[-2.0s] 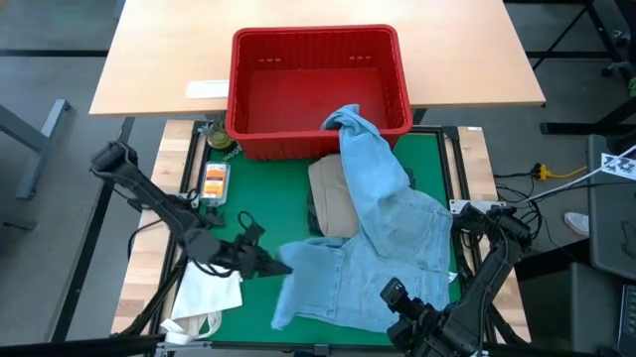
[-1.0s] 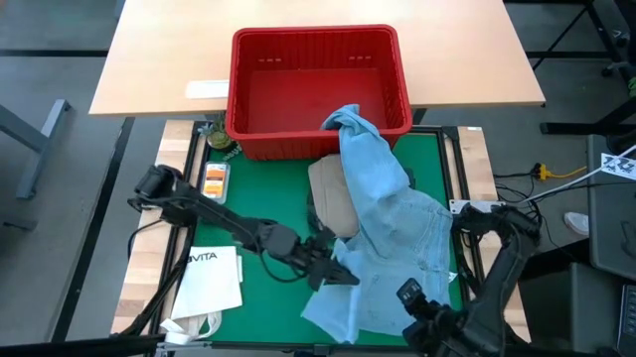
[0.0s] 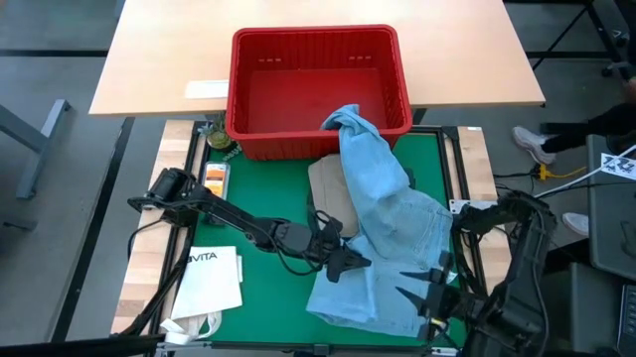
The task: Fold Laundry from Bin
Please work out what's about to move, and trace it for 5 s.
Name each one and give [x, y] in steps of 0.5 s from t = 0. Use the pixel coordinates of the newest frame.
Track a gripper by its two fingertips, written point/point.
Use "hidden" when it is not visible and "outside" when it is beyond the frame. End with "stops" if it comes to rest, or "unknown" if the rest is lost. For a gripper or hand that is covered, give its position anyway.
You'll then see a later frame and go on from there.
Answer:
left gripper: [371, 262]/[370, 265] [371, 263]/[370, 266] [372, 263]/[371, 266] [373, 263]/[372, 266] [374, 263]/[373, 266] [372, 264]/[371, 267] [364, 272]/[363, 276] [356, 279]/[355, 285] [354, 283]/[353, 288] stops
right gripper: [399, 273]/[396, 288] [388, 270]/[384, 284] [376, 267]/[373, 281] [369, 267]/[366, 279] [371, 270]/[368, 279] [378, 275]/[376, 279] [397, 279]/[395, 283] [416, 283]/[414, 287] [425, 288]/[423, 292] [430, 293]/[428, 297] [433, 295]/[431, 299]

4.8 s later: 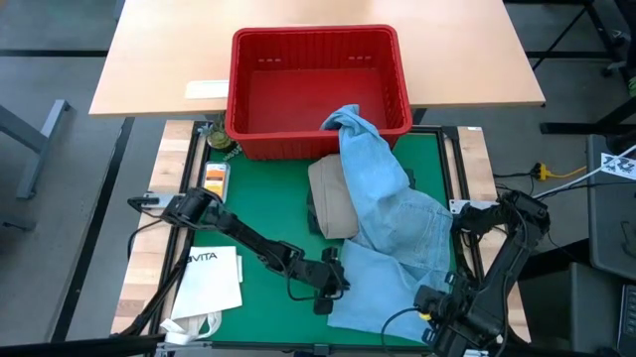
left gripper: [350, 284]/[349, 290] [348, 284]/[347, 290] [344, 284]/[343, 290] [339, 284]/[338, 290] [335, 285]/[334, 290] [341, 274]/[339, 280] [349, 262]/[347, 266] [350, 254]/[348, 258] [350, 255]/[348, 259] [350, 239]/[348, 262] [350, 239]/[346, 259]
right gripper: [430, 294]/[428, 297] [437, 297]/[434, 301] [431, 305]/[428, 310] [422, 315]/[419, 320] [412, 325]/[409, 330] [413, 314]/[411, 319] [417, 297]/[414, 303] [418, 292]/[415, 297] [421, 296]/[418, 301] [421, 287]/[413, 306] [421, 283]/[413, 299]

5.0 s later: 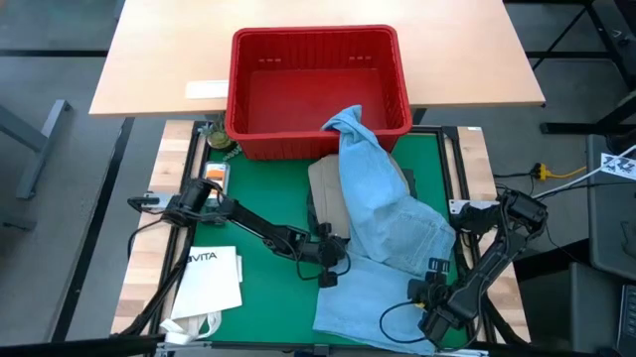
left gripper: [350, 239]/[346, 259] [350, 239]/[347, 263] [331, 286]/[335, 306] [330, 286]/[331, 304] [325, 287]/[322, 304] [320, 288]/[314, 305] [329, 283]/[321, 307] [333, 295]/[327, 320] [332, 301]/[323, 325] [334, 289]/[326, 316] [337, 246]/[336, 272]
right gripper: [421, 283]/[413, 299] [421, 292]/[413, 311] [422, 323]/[414, 342] [419, 328]/[412, 346] [417, 329]/[410, 348] [417, 329]/[410, 348] [417, 329]/[410, 348] [417, 329]/[410, 348] [417, 329]/[410, 348] [419, 330]/[412, 348] [425, 331]/[418, 350]

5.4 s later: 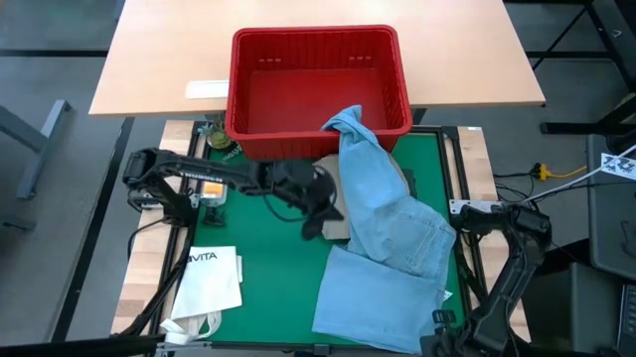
light blue jeans: [384, 253] [384, 253] [384, 253] [382, 251] [380, 248] [379, 246] [376, 248] [374, 250] [360, 254] stops
left gripper: [336, 196]/[343, 219] [332, 161]/[337, 175] [329, 126]/[332, 131] [329, 118]/[331, 123] [329, 111]/[330, 115] [329, 103]/[329, 107] [314, 121]/[313, 125] [298, 139]/[297, 143] [268, 167]/[267, 171] [267, 189]/[265, 193] [275, 188]/[273, 191]
right gripper: [432, 332]/[424, 351] [411, 296]/[405, 314] [390, 259]/[387, 278] [386, 236]/[384, 255] [382, 214]/[381, 232] [378, 191]/[378, 209] [383, 173]/[383, 190] [388, 155]/[388, 170] [391, 149]/[391, 164] [388, 169]/[388, 182] [402, 188]/[398, 202]

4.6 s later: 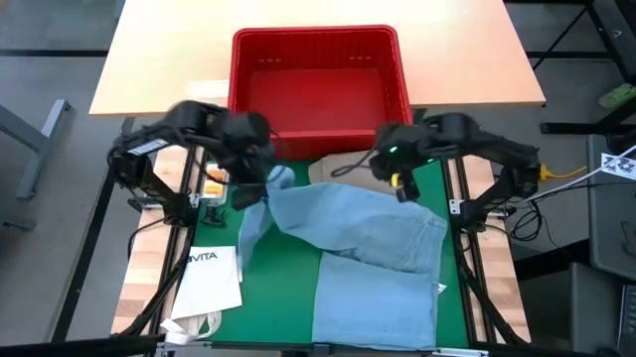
light blue jeans: [358, 258] [358, 256] [358, 256] [358, 256] [358, 256] [372, 255] stops
folded dark garment: hidden hidden hidden [361, 199] [361, 199] [374, 195] stops
left gripper: [268, 192]/[266, 196] [277, 186]/[274, 189] [281, 186]/[278, 189] [281, 186]/[278, 189] [283, 186]/[280, 189] [297, 182]/[294, 185] [299, 175]/[296, 179] [298, 164]/[294, 170] [289, 173]/[283, 186] [283, 185]/[276, 201] [280, 198]/[272, 216]
right gripper: [387, 174]/[387, 186] [405, 191]/[400, 205] [417, 201]/[412, 212] [415, 206]/[412, 210] [416, 207]/[413, 211] [431, 206]/[428, 210] stops

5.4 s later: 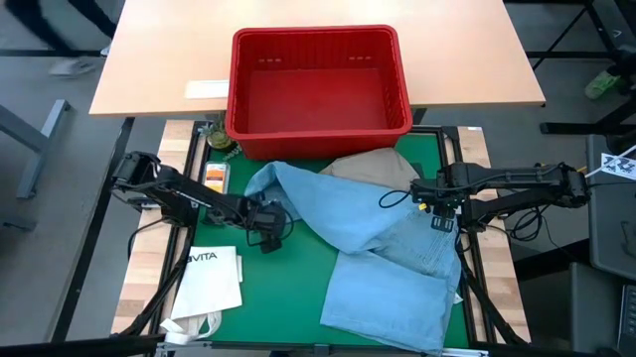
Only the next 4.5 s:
light blue jeans: [368, 252] [368, 252] [367, 252] [365, 250] [362, 248] [358, 246] [351, 244] [355, 247] [368, 253] [375, 256]
left gripper: [277, 209]/[269, 228] [273, 216]/[270, 223] [273, 216]/[271, 221] [252, 197]/[251, 201] [226, 172]/[225, 176] [200, 153]/[199, 157] [183, 159]/[182, 163] [217, 177]/[216, 181] [274, 202]/[273, 206] [322, 215]/[321, 219]
right gripper: [430, 206]/[427, 210] [430, 206]/[427, 210] [430, 206]/[427, 210] [428, 204]/[425, 208] [425, 200]/[422, 205] [422, 197]/[419, 202] [416, 196]/[413, 200] [402, 193]/[400, 196] [397, 193]/[395, 196] [395, 193]/[393, 196]

